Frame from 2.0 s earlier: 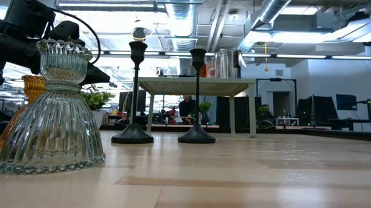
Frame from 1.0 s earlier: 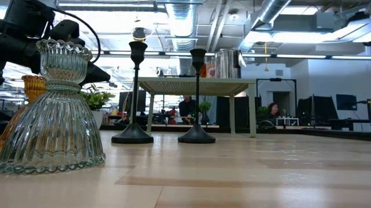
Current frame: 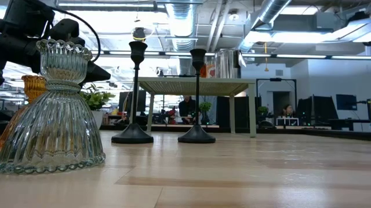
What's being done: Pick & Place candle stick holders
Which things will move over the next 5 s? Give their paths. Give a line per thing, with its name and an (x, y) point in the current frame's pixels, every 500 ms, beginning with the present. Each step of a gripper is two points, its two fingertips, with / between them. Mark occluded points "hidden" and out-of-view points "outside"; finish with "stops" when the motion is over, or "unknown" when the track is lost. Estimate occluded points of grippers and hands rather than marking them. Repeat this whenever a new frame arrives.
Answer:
black metal candlestick holder: (197, 96) (197, 96) (197, 96) (197, 96) (195, 95) (197, 96) (193, 95) (191, 78) (198, 51) (202, 40) (204, 43)
robot's right gripper: outside (210, 4)/(210, 8) (203, 29)/(202, 33) (201, 31)/(200, 35) (194, 46)/(193, 49) (198, 53)/(197, 56) (199, 62)/(199, 63) (197, 38)/(197, 38) (213, 11)/(213, 11) (211, 7)/(211, 7) (210, 18)/(210, 18)

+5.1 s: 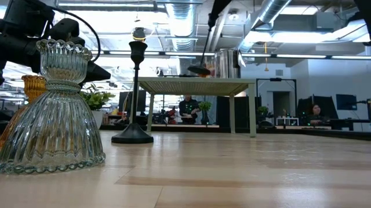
robot's right gripper: (212, 20)/(212, 20) (213, 21)/(213, 21) (212, 26)/(212, 26) (211, 28)/(211, 28) (209, 29)/(209, 30) (204, 28)/(204, 29) (203, 26)/(203, 27) (203, 26)/(203, 26) (200, 5)/(201, 5) outside outside

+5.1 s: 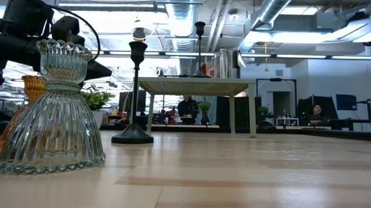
robot's left gripper: (110, 74)/(111, 73) (112, 59)/(112, 58) (125, 19)/(124, 19) (132, 12)/(132, 12) (113, 12)/(113, 12) (131, 29)/(130, 27) (138, 31)/(140, 22) (144, 22)/(145, 12) (146, 41)/(152, 29) (145, 36)/(149, 25) (132, 41)/(137, 30)
robot's right gripper: outside outside (246, 22)/(246, 22) (245, 49)/(245, 49) (250, 63)/(250, 63) (255, 72)/(255, 72) (255, 72)/(255, 72) (255, 72)/(255, 72) (256, 73)/(256, 73) (252, 64)/(252, 64) (251, 63)/(251, 63)

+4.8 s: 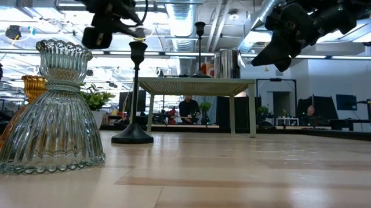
black metal candlestick holder: (134, 93) (134, 93) (134, 93) (144, 89) (149, 49) (152, 32) (157, 45) (161, 56) (159, 58) stops
robot's left gripper: (137, 35)/(141, 24) (129, 55)/(135, 45) (132, 63)/(137, 54) (134, 54)/(135, 53) (132, 22)/(133, 21) outside (151, 25)/(151, 25) (157, 39)/(158, 39) (156, 41)/(157, 41) (157, 43)/(157, 43) (156, 44)/(158, 43)
robot's right gripper: (251, 63)/(251, 63) (251, 63)/(251, 63) (251, 64)/(251, 64) (251, 64)/(251, 64) (252, 65)/(252, 65) (255, 70)/(255, 70) stops

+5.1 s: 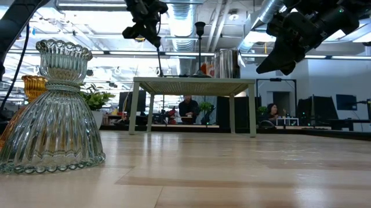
robot's left gripper: (155, 44)/(158, 42) (157, 44)/(160, 42) (160, 43)/(163, 41) (165, 29)/(167, 26) outside outside outside outside (63, 31)/(62, 30) (45, 62)/(45, 56) (41, 77)/(41, 67)
robot's right gripper: (256, 71)/(256, 71) (256, 71)/(256, 71) (256, 71)/(256, 71) (256, 71)/(256, 71) (256, 69)/(256, 69) (283, 36)/(283, 36) (296, 34)/(296, 34) (297, 39)/(297, 39) (296, 40)/(296, 40) stops

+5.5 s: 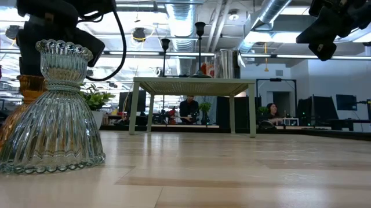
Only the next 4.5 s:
amber glass candlestick holder: (30, 114) (34, 112) (38, 91) (82, 65) (127, 48) (148, 51) (150, 60) (151, 58) stops
robot's left gripper: (30, 96)/(30, 88) (32, 97)/(32, 95) (40, 80)/(40, 78) (90, 48)/(91, 46) (122, 36)/(123, 34) (147, 47)/(149, 46) (145, 51)/(146, 50) (146, 44)/(147, 43) (147, 45)/(148, 44) (150, 46)/(151, 46)
robot's right gripper: (296, 42)/(296, 42) (296, 42)/(296, 42) (295, 42)/(295, 42) (295, 42)/(295, 42) (295, 42)/(295, 42) (295, 42)/(295, 42) (297, 48)/(297, 48) stops

